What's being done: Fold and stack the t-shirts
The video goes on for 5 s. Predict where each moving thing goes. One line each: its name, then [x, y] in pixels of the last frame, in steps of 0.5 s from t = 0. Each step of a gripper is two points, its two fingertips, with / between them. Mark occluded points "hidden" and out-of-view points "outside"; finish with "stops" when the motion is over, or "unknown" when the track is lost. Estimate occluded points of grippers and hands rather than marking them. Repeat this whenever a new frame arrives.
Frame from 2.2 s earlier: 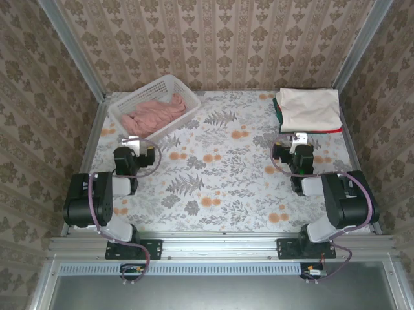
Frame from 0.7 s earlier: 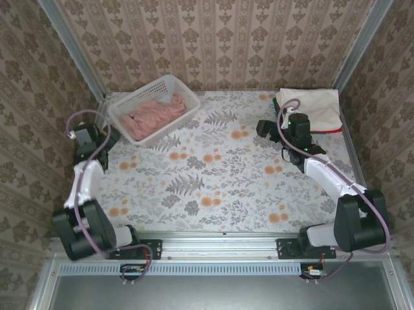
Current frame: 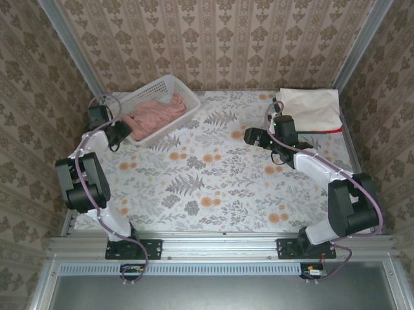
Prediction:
white plastic basket: [155, 110] [158, 110] [157, 110] [155, 110] [138, 111] [113, 114] [109, 114] stops
pink printed t-shirt: [153, 116] [156, 116] [156, 117] [153, 117] [137, 120] [116, 122] [113, 121] [113, 121] [113, 120] stops
robot's left gripper: [124, 135]/[128, 130] [138, 145]/[145, 140] [171, 112]/[184, 121] [175, 123]/[181, 129] [159, 121]/[161, 122] [136, 117]/[139, 117] [127, 105]/[140, 108] [101, 112]/[116, 110] [116, 120]/[126, 118] [115, 106]/[115, 106] [102, 106]/[120, 101]
robot's right gripper: [247, 134]/[267, 138] [239, 135]/[258, 139] [246, 138]/[266, 142] [252, 142]/[272, 147] [253, 142]/[272, 147] [253, 142]/[272, 147] [252, 143]/[272, 148] [253, 143]/[272, 148] [254, 146]/[274, 150] stops

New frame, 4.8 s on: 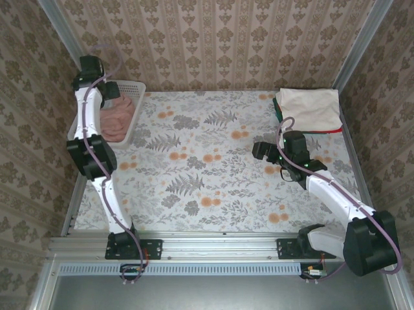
pink printed t-shirt: [114, 119] [113, 114] [113, 109] [126, 104] [182, 105] [192, 130] [202, 154] [204, 160] [201, 152] [201, 120] [203, 111]
robot's left gripper: [100, 96]/[114, 93] [111, 119]/[123, 115] [114, 110]/[114, 110] [112, 47]/[113, 47] [171, 45]/[171, 45] [154, 110]/[164, 110] [165, 119]/[183, 120] [205, 131]/[215, 136] [197, 124]/[197, 124] [146, 39]/[147, 39] [116, 65]/[116, 65]
robot's right gripper: [256, 147]/[277, 151] [257, 150]/[277, 154] [257, 150]/[277, 154] [257, 148]/[277, 151] [246, 144]/[264, 142] [246, 145]/[266, 146] [256, 173]/[275, 177] [261, 182]/[277, 187] [269, 181]/[269, 181] [266, 87]/[267, 87] [286, 82]/[287, 82]

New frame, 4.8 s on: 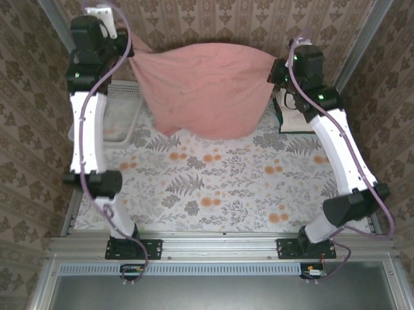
pink printed t-shirt: [202, 88] [204, 144] [206, 150] [207, 155] [208, 159] [208, 159] [208, 158] [208, 158] [209, 157] [209, 155] [210, 153]
robot's left gripper: [126, 32]/[126, 32] [142, 144]/[142, 144] [139, 174]/[153, 168] [167, 144]/[181, 141] [190, 137]/[201, 135] [167, 109]/[179, 106] [175, 109]/[184, 106] [174, 110]/[183, 107] [171, 114]/[182, 112] [178, 116]/[186, 114] [187, 107]/[194, 104]
robot's right gripper: [277, 64]/[277, 64] [277, 143]/[278, 143] [268, 150]/[280, 153] [237, 132]/[250, 133] [258, 148]/[268, 150] [249, 147]/[260, 149] [236, 163]/[249, 164] [240, 163]/[254, 165] [238, 161]/[252, 163] [240, 167]/[254, 169] [245, 169]/[262, 172]

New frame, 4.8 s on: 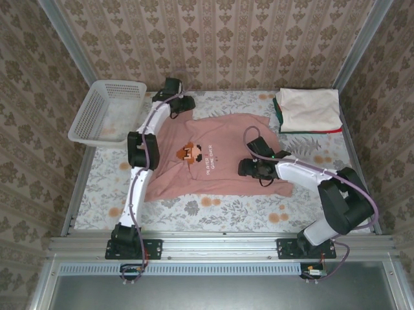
robot's left gripper: [185, 108]/[192, 105] [182, 107]/[194, 103] [161, 146]/[177, 145] [173, 167]/[180, 168] [164, 162]/[167, 162] [174, 170]/[184, 171] [175, 165]/[175, 165] [162, 180]/[163, 180] [180, 215]/[181, 215] [166, 189]/[180, 189] [169, 152]/[181, 148]
robot's right gripper: [243, 170]/[258, 172] [256, 168]/[273, 171] [265, 175]/[283, 180] [274, 178]/[291, 184] [282, 184]/[285, 185] [288, 183]/[288, 183] [288, 184]/[288, 184] [287, 175]/[290, 176] [252, 162]/[260, 163] [210, 177]/[217, 176] [212, 195]/[219, 193]

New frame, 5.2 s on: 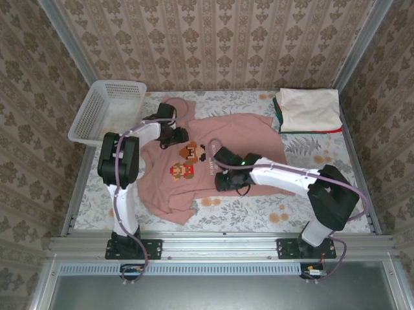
pink printed t-shirt: [210, 158] [209, 152] [208, 147] [208, 146] [208, 146] [208, 146] [207, 145] [207, 143] [207, 144] [207, 146] [208, 147]
robot's left gripper: [174, 143]/[185, 140] [177, 123]/[187, 120] [164, 133]/[178, 130] [165, 184]/[181, 185] [166, 194]/[182, 197] [172, 188]/[172, 188] [148, 188]/[148, 188] [139, 189]/[139, 189] [142, 191]/[142, 190] [135, 183]/[135, 183] [148, 146]/[148, 146]
robot's right gripper: [220, 186]/[229, 184] [247, 140]/[255, 141] [248, 126]/[256, 128] [256, 159]/[267, 160] [267, 179]/[279, 181] [268, 177]/[281, 179] [271, 175]/[282, 177] [284, 163]/[284, 163] [279, 184]/[280, 184] [285, 176]/[285, 176] [280, 156]/[280, 156]

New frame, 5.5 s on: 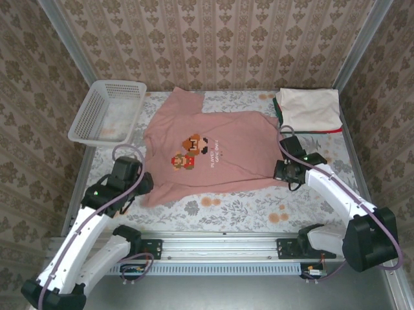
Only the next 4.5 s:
robot's left gripper: [135, 182]/[147, 179] [149, 176]/[161, 175] [159, 180]/[169, 179] [166, 181]/[175, 181] [164, 185]/[173, 185] [166, 189]/[171, 189] stops
robot's right gripper: [283, 174]/[284, 174] [282, 178]/[283, 178] [282, 180]/[282, 180] stops

